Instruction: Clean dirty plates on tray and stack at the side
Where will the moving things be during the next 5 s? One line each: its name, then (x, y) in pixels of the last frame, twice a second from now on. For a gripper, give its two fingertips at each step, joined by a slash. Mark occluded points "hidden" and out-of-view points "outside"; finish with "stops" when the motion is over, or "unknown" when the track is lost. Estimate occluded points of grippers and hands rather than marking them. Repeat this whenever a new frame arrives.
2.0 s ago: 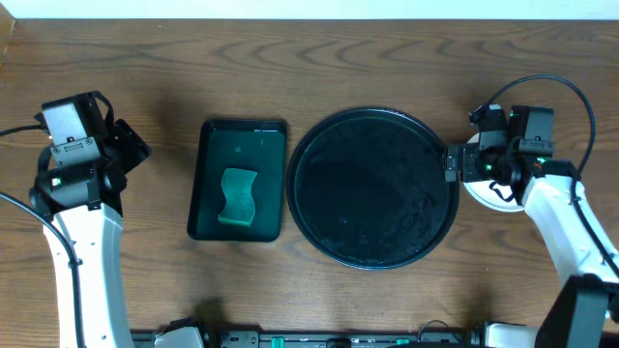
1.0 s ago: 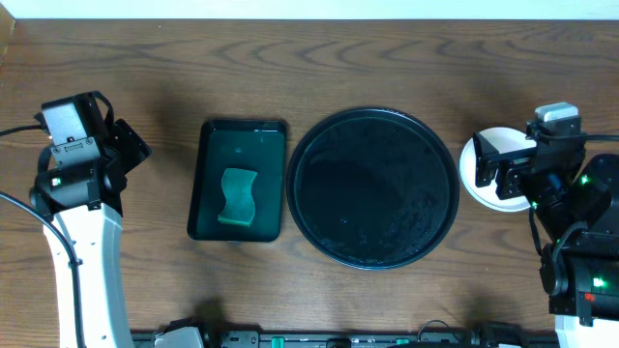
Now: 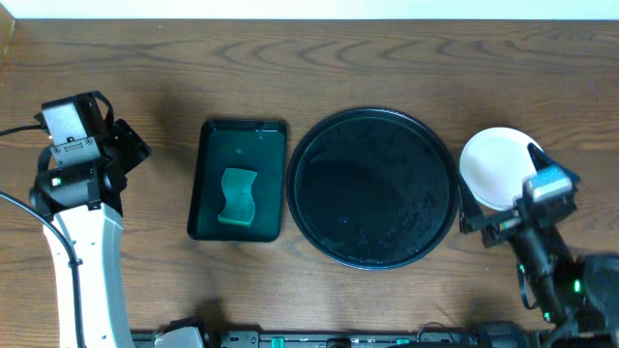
robot's left gripper: (88, 167)/(124, 140) (88, 167)/(124, 140) (88, 167)/(124, 140) (88, 167)/(124, 140) (88, 167)/(124, 140) (88, 167)/(124, 140) (88, 167)/(124, 140) (88, 167)/(124, 140) (88, 167)/(124, 140) (76, 169)/(119, 135) (39, 189)/(90, 146)
robot's right gripper: (456, 170)/(522, 146) (455, 204)/(526, 182) (439, 200)/(500, 181) (431, 208)/(483, 192) stops

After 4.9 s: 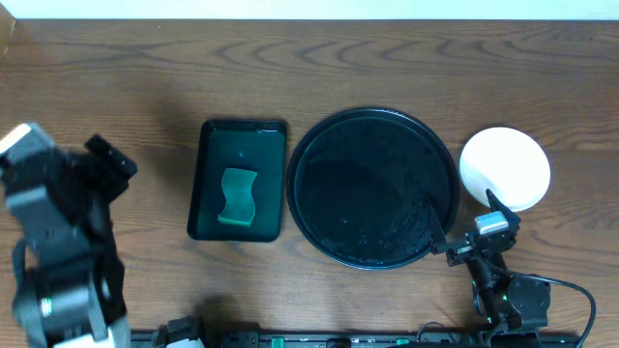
robot's left gripper: (47, 181)/(96, 140) (34, 208)/(89, 166) (42, 248)/(105, 217) (43, 329)/(115, 317) (55, 301)/(122, 288) (71, 219)/(135, 219) (124, 188)/(176, 184) (149, 189)/(195, 182) (160, 196)/(203, 187) (168, 201)/(215, 196) (169, 199)/(219, 198)

